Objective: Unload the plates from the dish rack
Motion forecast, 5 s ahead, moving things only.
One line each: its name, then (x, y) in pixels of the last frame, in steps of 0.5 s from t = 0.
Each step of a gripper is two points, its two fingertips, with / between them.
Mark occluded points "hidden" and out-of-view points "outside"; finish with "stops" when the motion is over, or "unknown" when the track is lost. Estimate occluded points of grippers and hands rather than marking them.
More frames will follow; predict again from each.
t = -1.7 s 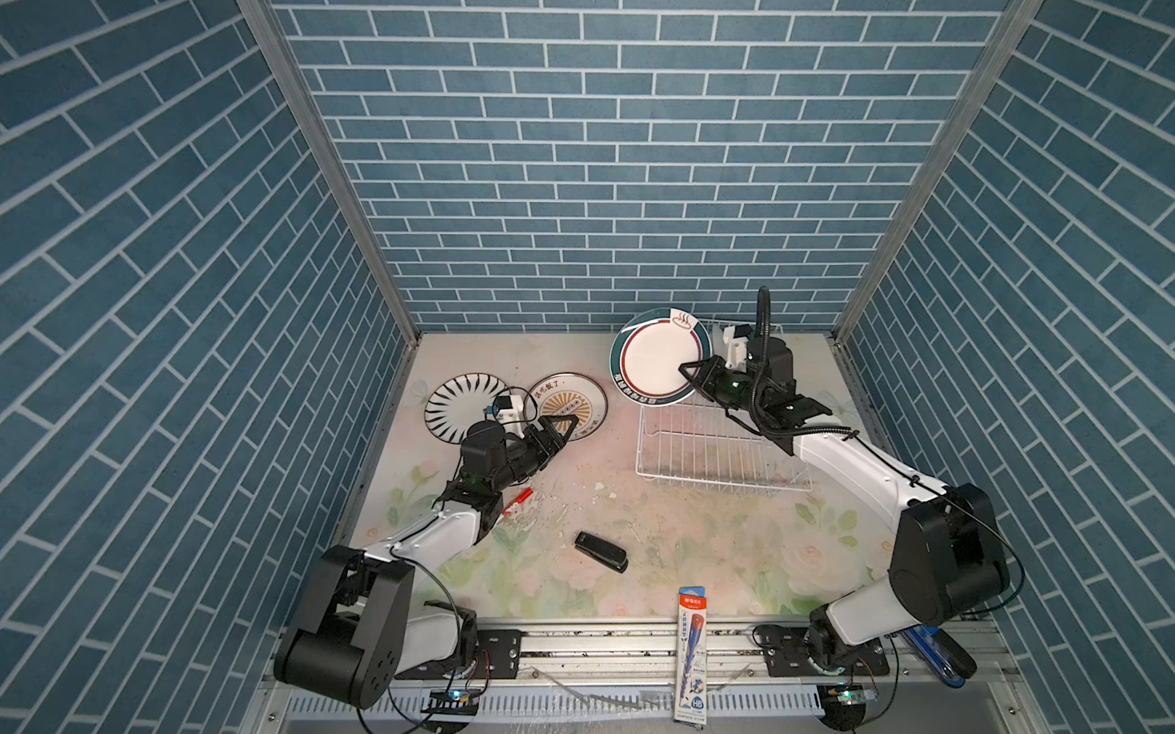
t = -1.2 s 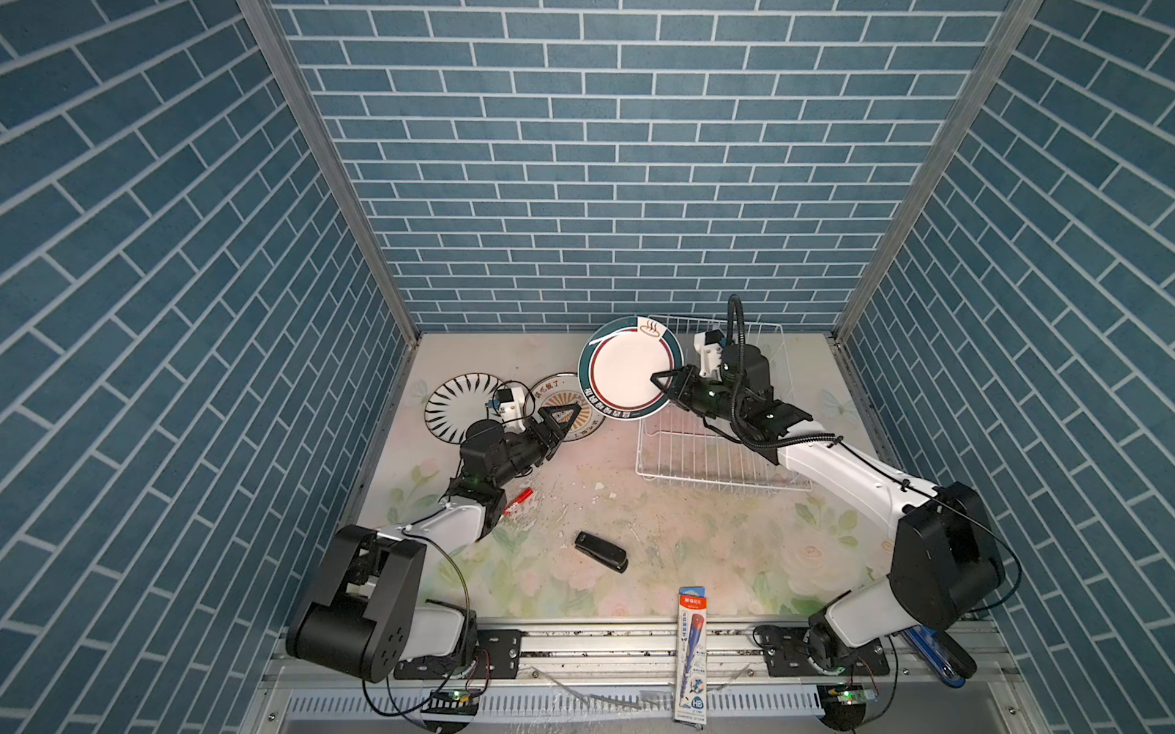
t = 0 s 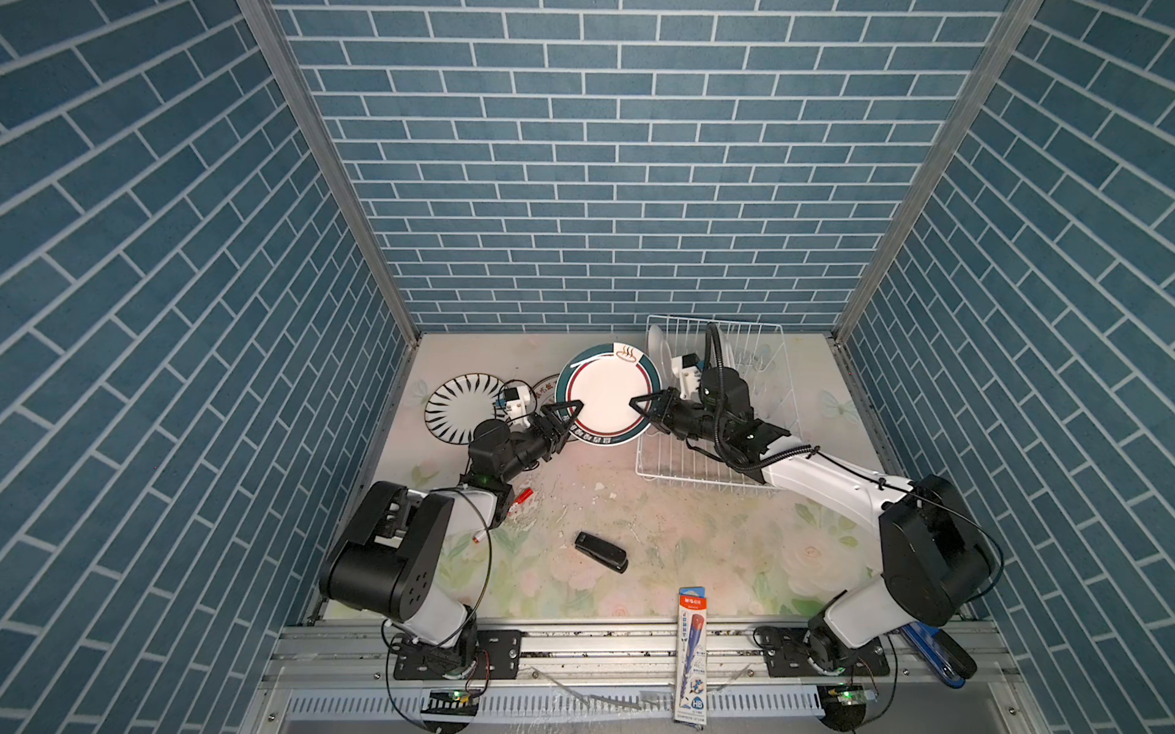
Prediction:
green-rimmed white plate: (610, 393) (608, 396) (606, 400) (603, 401) (597, 401) (586, 404) (572, 411) (561, 411) (561, 403) (564, 394) (566, 393)
robot's left gripper: (577, 417)/(581, 404) (580, 411)/(581, 401) (579, 409)/(580, 405) (578, 411)/(578, 410) (571, 409)/(572, 408) (556, 407)/(558, 406) (541, 420)/(543, 418) (531, 414)/(533, 412) (533, 405)/(535, 403) (538, 395)/(540, 394) (537, 393)/(539, 392)
robot's right gripper: (630, 402)/(632, 404) (629, 406)/(631, 408) (628, 408)/(630, 410) (627, 409)/(630, 412) (617, 397)/(633, 412) (625, 390)/(643, 407) (637, 387)/(654, 405) (655, 388)/(677, 404) (661, 396)/(686, 412) (666, 402)/(692, 418) (667, 404)/(693, 420)

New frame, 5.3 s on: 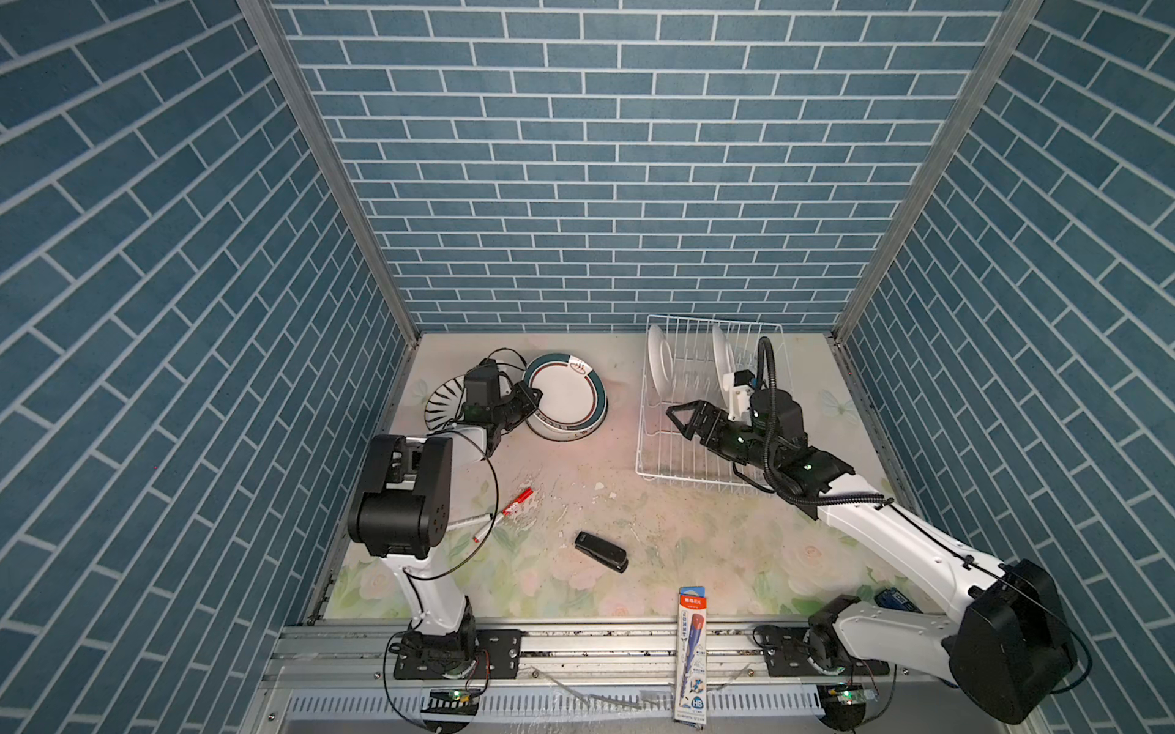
robot's left gripper: (539, 393)/(540, 392) (538, 396)/(540, 394) (538, 399)/(540, 398) (536, 403)/(541, 398) (531, 407)/(541, 400) (524, 411)/(541, 399) (521, 414)/(541, 399) (518, 414)/(541, 399) (521, 417)/(545, 401) (524, 414)/(548, 399) (529, 411)/(554, 397)
robot's right gripper: (669, 410)/(696, 426) (671, 409)/(697, 425) (672, 409)/(698, 425) (672, 412)/(698, 428) (672, 412)/(698, 428) (673, 411)/(699, 427) (673, 412)/(700, 427) (673, 414)/(701, 429) (673, 415)/(701, 429) (674, 415)/(702, 430) (698, 396)/(740, 410)

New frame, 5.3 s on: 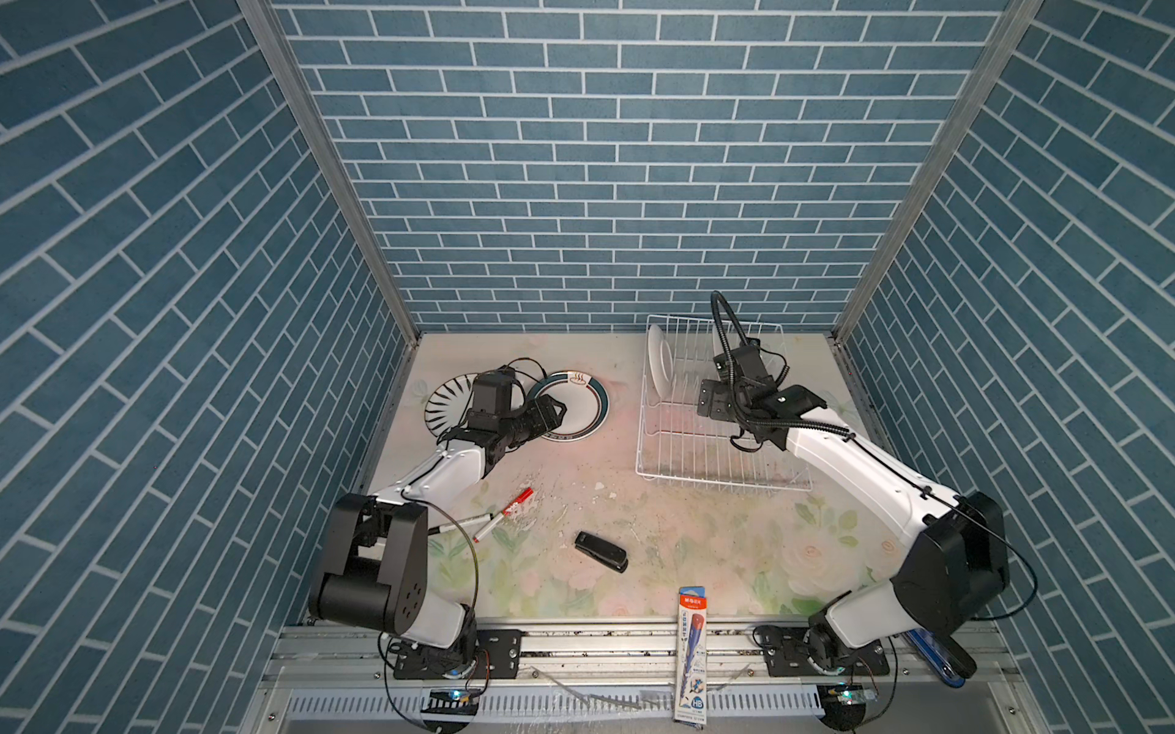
robot's right gripper: (707, 395)/(756, 401) (702, 373)/(748, 367) (701, 365)/(737, 356) (710, 364)/(728, 358) (721, 361)/(735, 357) (721, 359)/(734, 357) (722, 363)/(732, 362) (731, 361)/(734, 360) (730, 361)/(734, 360) (725, 354)/(729, 353) (728, 348)/(731, 347)

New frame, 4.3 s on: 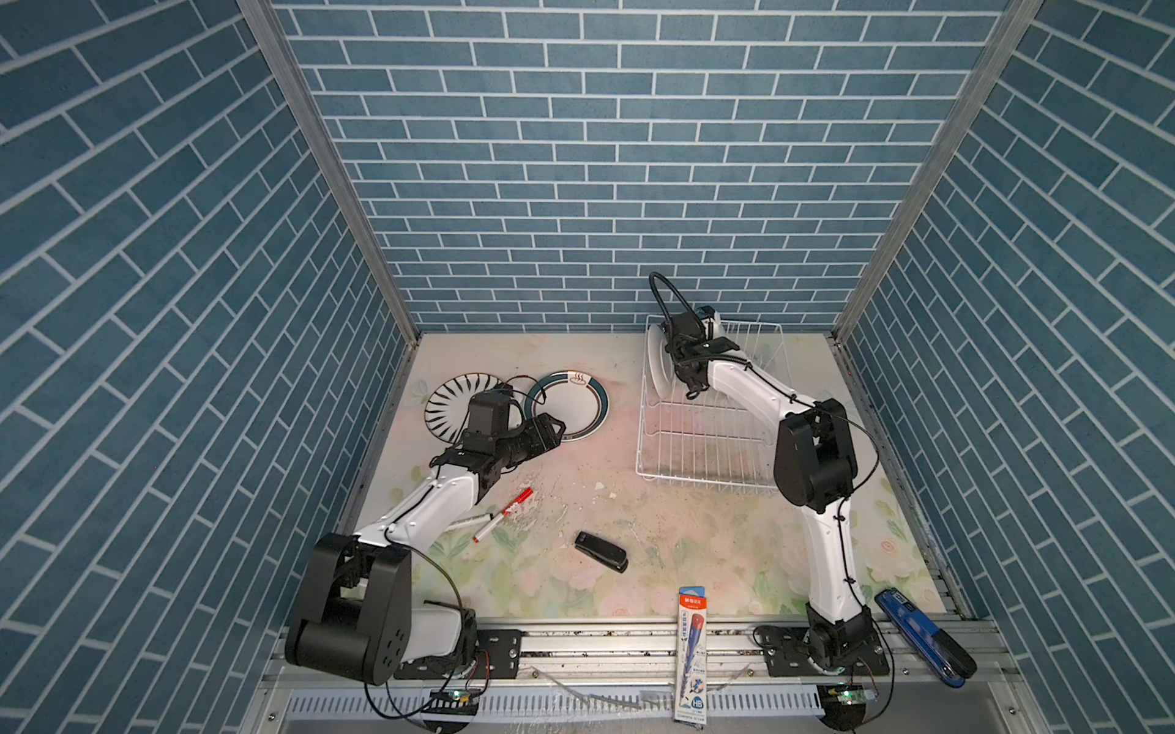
white plate with red characters: (722, 354) (722, 346) (723, 338) (723, 331) (723, 326) (694, 337) (664, 351) (639, 364) (627, 369) (620, 373) (617, 377)
robot's left gripper: (539, 439)/(565, 426) (538, 436)/(564, 424) (538, 437)/(563, 425) (535, 437)/(561, 425) (535, 437)/(560, 425) (537, 434)/(562, 421) (543, 426)/(565, 413) (546, 422)/(567, 408) (554, 412)/(572, 399) (564, 407)/(578, 394) (575, 407)/(586, 397)
robot's right gripper: (727, 357)/(730, 357) (727, 350)/(730, 349) (728, 343)/(731, 342) (732, 338)/(735, 337) (741, 343)/(746, 343) (718, 343)/(722, 343) (687, 358)/(691, 358) (659, 374)/(661, 374) (649, 380)/(651, 382) (641, 384)/(642, 386) (637, 389)/(639, 391)

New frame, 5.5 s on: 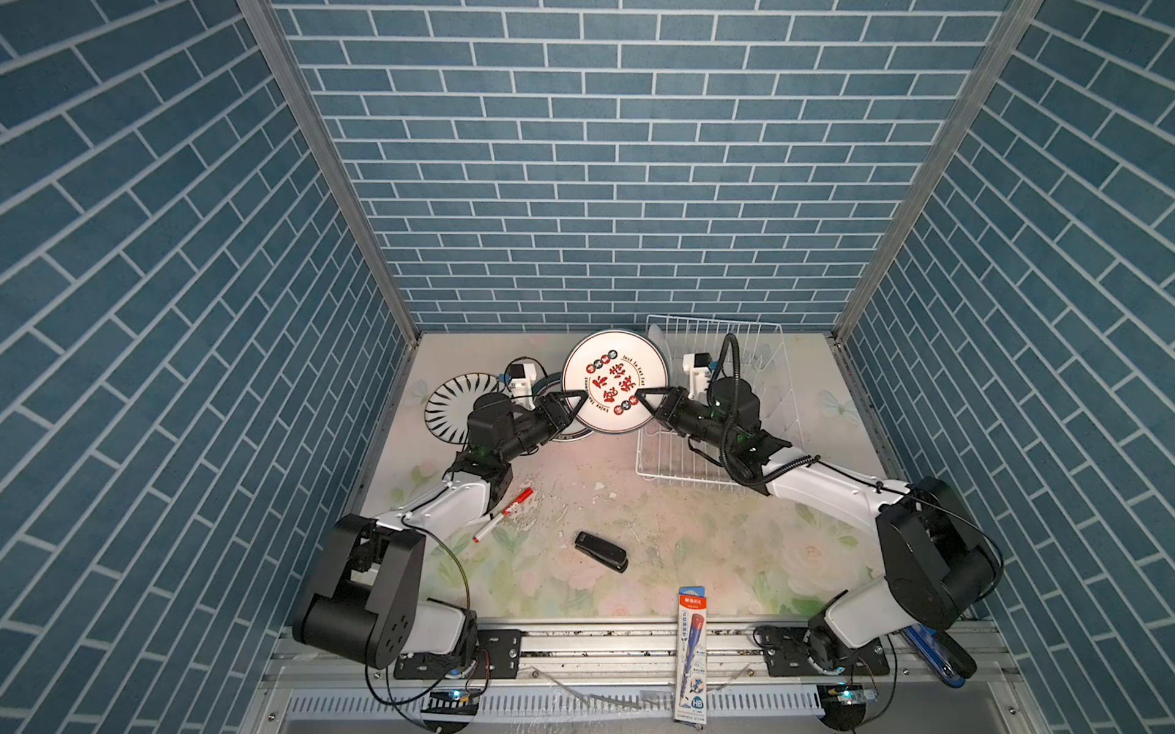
white plate with red characters: (615, 382) (613, 383) (613, 385) (615, 385) (610, 389) (605, 393) (587, 389) (573, 391) (569, 395) stops
robot's left gripper: (580, 401)/(587, 395) (583, 400)/(587, 395) (585, 398)/(587, 396) (586, 395)/(587, 394) (585, 400)/(586, 398) (580, 404)/(582, 402) (557, 401)/(558, 399) (546, 404)/(548, 402) stops
robot's right gripper: (636, 393)/(638, 395) (635, 396)/(636, 397) (635, 398)/(636, 399) (632, 394)/(637, 401) (634, 387)/(644, 402) (645, 384)/(659, 403) (654, 384)/(670, 405) (663, 395)/(689, 413) (663, 397)/(695, 412) (657, 400)/(689, 413) (652, 401)/(683, 412)

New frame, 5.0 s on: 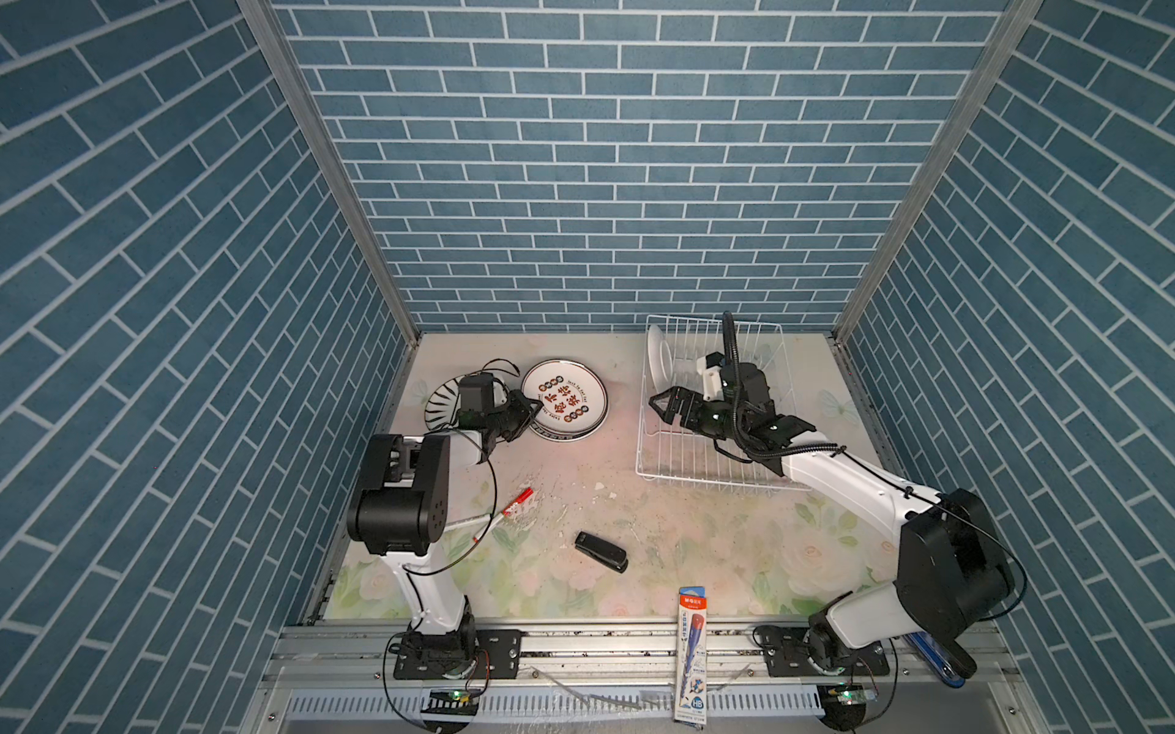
robot's left gripper: (540, 405)/(541, 403) (541, 408)/(542, 406) (539, 408)/(541, 404) (538, 410)/(542, 404) (533, 413)/(544, 400) (530, 414)/(543, 400) (525, 420)/(540, 405) stops

